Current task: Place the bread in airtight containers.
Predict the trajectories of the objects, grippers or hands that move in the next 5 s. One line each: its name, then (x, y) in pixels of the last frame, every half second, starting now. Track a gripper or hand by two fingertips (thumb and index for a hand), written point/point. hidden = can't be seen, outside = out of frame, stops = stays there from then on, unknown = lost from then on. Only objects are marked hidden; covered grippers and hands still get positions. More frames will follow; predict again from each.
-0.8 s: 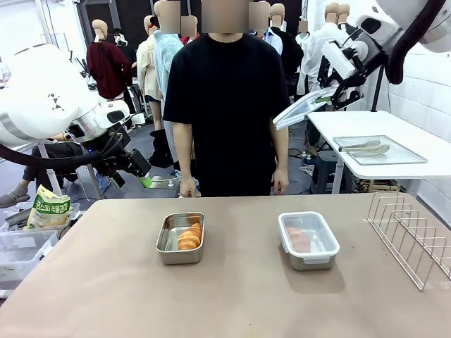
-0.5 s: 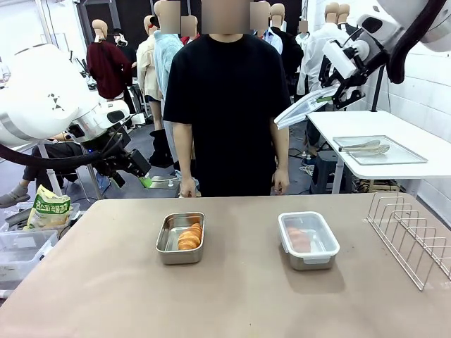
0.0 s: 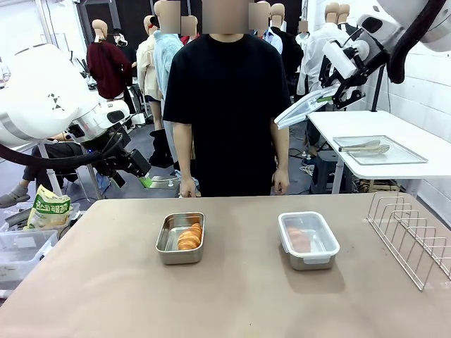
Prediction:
clear plastic lid with white rim: (306, 106) (306, 106) (307, 106) (307, 106) (307, 106) (307, 106) (307, 105) (307, 104) (306, 103) (303, 106) (280, 121)
hand on the left: (193, 196)/(187, 199) (236, 156)/(235, 163) (280, 115)/(282, 126) (288, 107)/(290, 118) (288, 108)/(290, 118) (287, 108)/(290, 117) (287, 107)/(290, 117) (286, 108)/(289, 118) (281, 109)/(285, 118) (277, 111)/(280, 120) (254, 125)/(255, 134)
hand on the right: (276, 192)/(281, 195) (294, 148)/(298, 158) (312, 104)/(315, 120) (316, 94)/(318, 112) (316, 94)/(318, 112) (316, 93)/(318, 112) (315, 92)/(317, 111) (313, 92)/(316, 111) (307, 93)/(312, 111) (301, 95)/(308, 113) (283, 109)/(290, 127)
robot's right gripper: (314, 90)/(325, 106) (314, 90)/(325, 106) (314, 90)/(325, 106) (314, 90)/(325, 106) (314, 90)/(325, 106) (313, 90)/(325, 106) (314, 89)/(325, 105) (315, 86)/(326, 102) (314, 78)/(333, 104) (312, 96)/(339, 121) (314, 83)/(339, 111)

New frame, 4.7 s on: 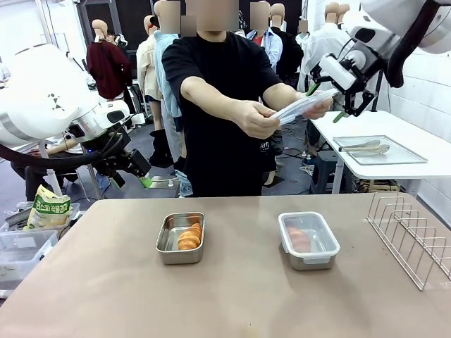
clear plastic lid with white rim: (302, 108) (266, 129) (230, 151) (188, 205) (180, 230) stops
hand on the left: (276, 113)/(279, 122) (240, 134)/(239, 143) (203, 155)/(199, 163) (171, 198)/(159, 205) (167, 217)/(154, 223) (168, 223)/(154, 237) (165, 223)/(151, 236) (175, 198)/(179, 207) (171, 197)/(177, 204) (194, 188)/(188, 194) (186, 196)/(179, 201)
hand on the right: (300, 96)/(306, 115) (272, 117)/(280, 135) (245, 138)/(254, 155) (206, 201)/(215, 215) (198, 230)/(206, 243) (199, 225)/(207, 239) (197, 225)/(209, 238) (161, 241)/(170, 263) (159, 229)/(168, 258) (256, 165)/(261, 174) (269, 182)/(271, 186)

